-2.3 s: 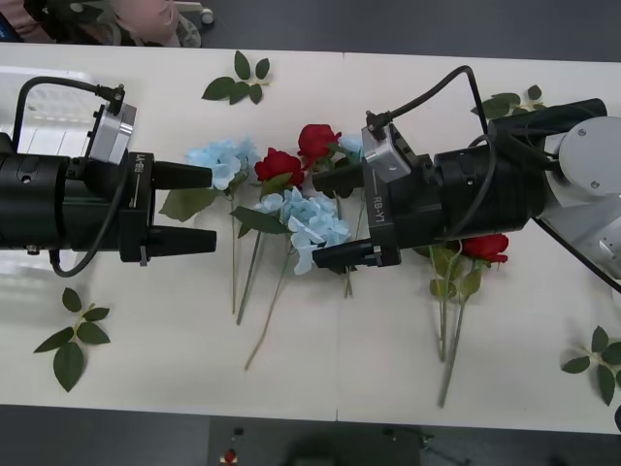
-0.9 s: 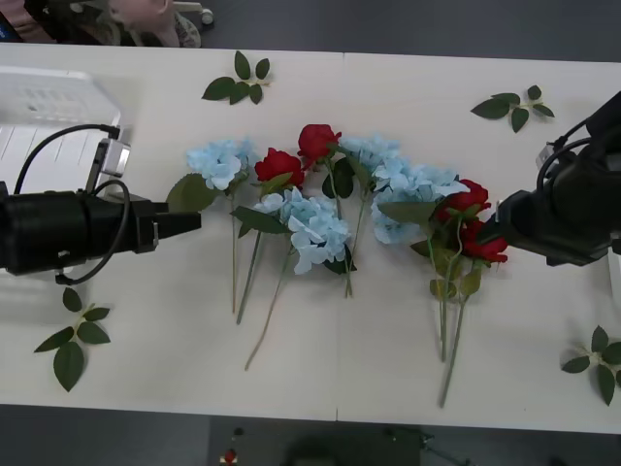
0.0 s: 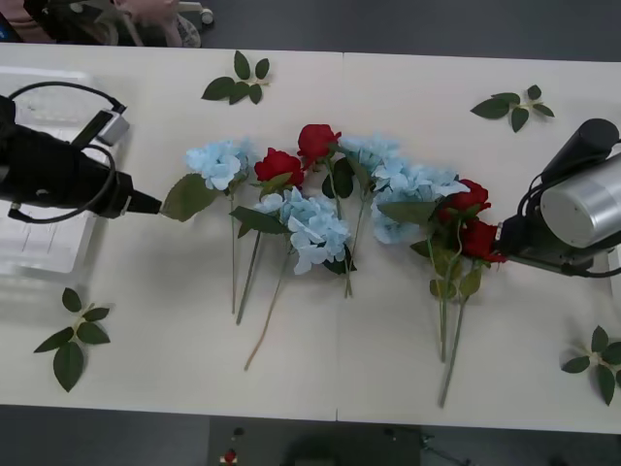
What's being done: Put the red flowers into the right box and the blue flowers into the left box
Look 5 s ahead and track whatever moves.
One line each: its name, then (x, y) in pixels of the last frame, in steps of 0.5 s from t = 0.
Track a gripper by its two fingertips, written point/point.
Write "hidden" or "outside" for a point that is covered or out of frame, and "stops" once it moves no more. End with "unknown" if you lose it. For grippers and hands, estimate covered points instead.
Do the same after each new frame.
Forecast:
blue hydrangea flower: (216, 189) (219, 189) (221, 188) (223, 188) (225, 187) (204, 172) (65, 173) (4, 198) (10, 214) (15, 230) (17, 230)
red rose: (468, 283) (466, 283) (465, 283) (459, 283) (455, 282) (454, 282) (451, 282) (460, 274) (490, 255) (520, 236) (610, 305)
red rose: (452, 238) (452, 238) (452, 238) (451, 238) (447, 236) (446, 236) (446, 236) (446, 234) (449, 231) (452, 227) (453, 225)
robot's left gripper: (159, 206)/(124, 189) (228, 218)/(184, 206) (242, 203)/(198, 199) (255, 205)/(218, 194) (232, 204)/(231, 204) (210, 192)/(209, 192) (10, 190)/(10, 189) outside outside (20, 231)/outside (174, 197)/(136, 182)
robot's right gripper: (496, 251)/(555, 266) (486, 266)/(544, 274) (475, 280)/(533, 285) (469, 289)/(523, 294) (492, 259)/(549, 265) (475, 283)/(530, 284) (456, 291)/(510, 288) (433, 288)/(485, 288) (443, 283)/(464, 282) (476, 266)/(477, 266) outside

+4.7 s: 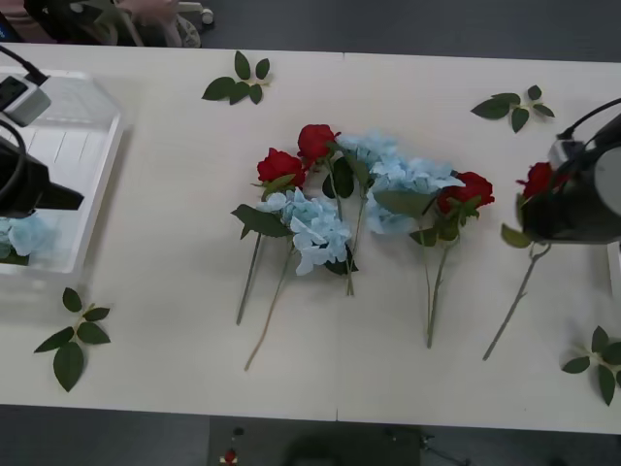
red rose: (532, 228) (610, 305) hidden hidden hidden hidden hidden hidden hidden (619, 192) (619, 192)
red rose: (453, 225) (453, 225) (453, 225) (453, 225) (453, 225) (453, 225) (454, 226) (456, 228) (484, 218) (585, 167) hidden
red rose: (269, 204) (269, 204) (269, 204) (269, 204) (269, 205) (247, 178) (267, 152) (298, 128) (344, 92) (378, 65) (376, 61)
robot's left gripper: (75, 200)/(37, 173) (205, 211)/(168, 197) (255, 230)/(221, 211) (274, 229)/(246, 213) (268, 222)/(263, 219) (248, 200)/(247, 200) (234, 122)/(234, 121) (296, 158)/(295, 157) (320, 146)/(319, 146) (367, 117)/(367, 117) (368, 114)/(367, 113)
robot's right gripper: (545, 231)/(546, 231) outside outside outside (576, 198)/outside (505, 232)/(561, 238) (440, 230)/(491, 237) (450, 225)/(478, 230) (469, 232)/(470, 232) (595, 162)/(596, 162) outside

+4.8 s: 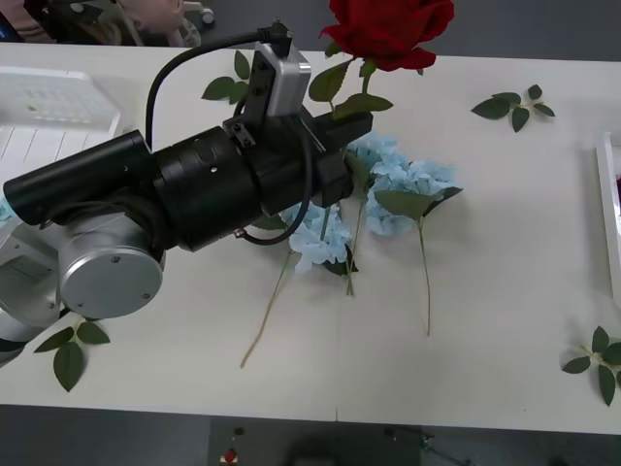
red rose: (376, 61) (376, 61) (370, 62) (364, 62) (354, 65) (346, 68) (346, 68) (343, 66) (343, 65) (354, 66) (435, 71)
robot's left gripper: (366, 114)/(366, 113) (368, 114)/(367, 113) (368, 114)/(367, 113) (376, 94)/(375, 93) (376, 87)/(375, 86) (376, 86)/(375, 86) (376, 86)/(375, 86) (371, 83)/(370, 82) (371, 83)/(370, 83) (386, 85)/(357, 81) (398, 87)/(348, 80)
robot's right gripper: outside outside outside outside (543, 142)/(594, 137) (424, 180)/(469, 152) (317, 207)/(355, 174) (302, 211)/(334, 185) (335, 206)/(336, 205) (334, 211)/(335, 210) (400, 214)/(401, 213)

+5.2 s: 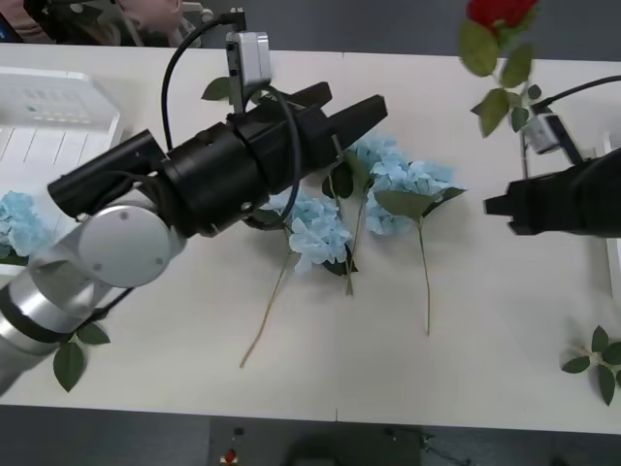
blue hydrangea flower: (301, 244) (301, 244) (301, 244) (301, 244) (301, 244) (280, 231) (228, 201) (161, 174) (73, 152) (25, 142) (37, 148)
blue hydrangea flower: (413, 207) (413, 207) (413, 207) (413, 207) (413, 207) (413, 207) (413, 207) (414, 209) (415, 213) (419, 205) (419, 174)
robot's left gripper: (380, 99)/(332, 86) (219, 233)/(189, 204) (239, 300)/(210, 266) (273, 274)/(242, 240) (296, 275)/(268, 239) (296, 266)/(288, 255) (268, 246)/(268, 246) (45, 167)/(45, 167) outside outside (54, 161)/(20, 134)
robot's right gripper: (482, 206)/(483, 206) outside outside outside outside (505, 243)/(555, 241) (417, 235)/(464, 225) (418, 247)/(457, 239) (414, 250)/(446, 245) (425, 253)/(425, 253) (431, 215)/(431, 215)

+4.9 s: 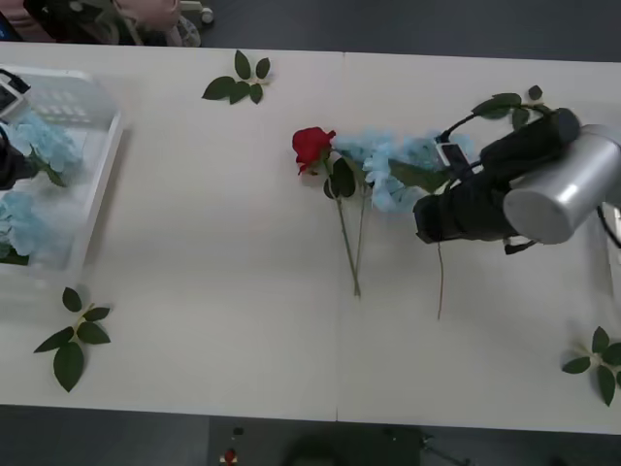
blue hydrangea flower: (423, 184) (401, 132) (378, 80) (360, 69) (342, 69) (325, 68) (222, 64) (120, 61) (31, 121) (20, 167) (30, 188)
robot's left gripper: (33, 167)/outside (104, 116)/(71, 94) (182, 202)/(163, 176) (295, 215)/(270, 175) (336, 210)/(315, 181) (340, 191)/(340, 191) (328, 186)/(328, 186) (168, 198)/(168, 198) outside outside outside
robot's right gripper: (425, 225)/(425, 225) (430, 183)/(431, 183) (353, 127)/(354, 127) (320, 124)/(320, 124) (300, 125)/(300, 125) (300, 124)/(300, 124) (290, 133)/(316, 127) (345, 167)/(376, 170) (369, 192)/(415, 200) (346, 184)/(398, 193) (359, 209)/(408, 213)

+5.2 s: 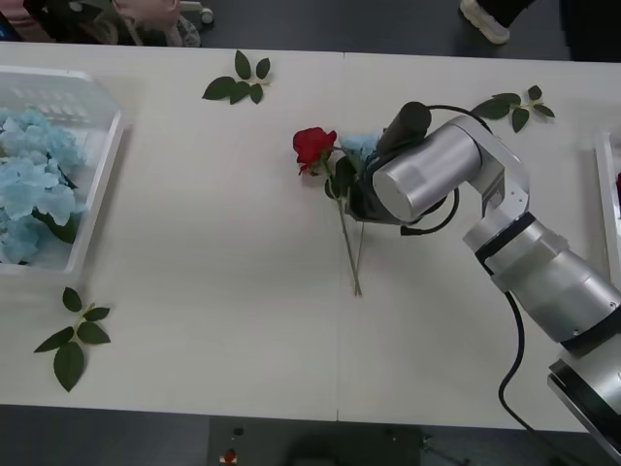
blue hydrangea flower: (371, 176) (371, 176) (371, 176) (371, 178) (375, 169) (392, 112) (389, 89) (365, 62) (353, 56) (345, 53) (300, 46)
robot's left gripper: outside (17, 162)/(6, 128) (191, 226)/(175, 197) (257, 226)/(233, 204) (287, 226)/(256, 211) (303, 218)/(263, 205) (292, 225)/(266, 201) (321, 228)/(295, 200) (350, 184)/(330, 171) (340, 172)/(340, 172) (322, 168)/(322, 168)
robot's right gripper: (349, 208)/(395, 212) (343, 197)/(387, 201) (358, 201)/(400, 204) (366, 209)/(385, 210) (375, 209)/(376, 209) (406, 147)/(407, 147) (382, 143)/(382, 143) (343, 114)/(343, 114) (333, 108)/(333, 108) (333, 108)/(333, 108) (334, 111)/(356, 108)

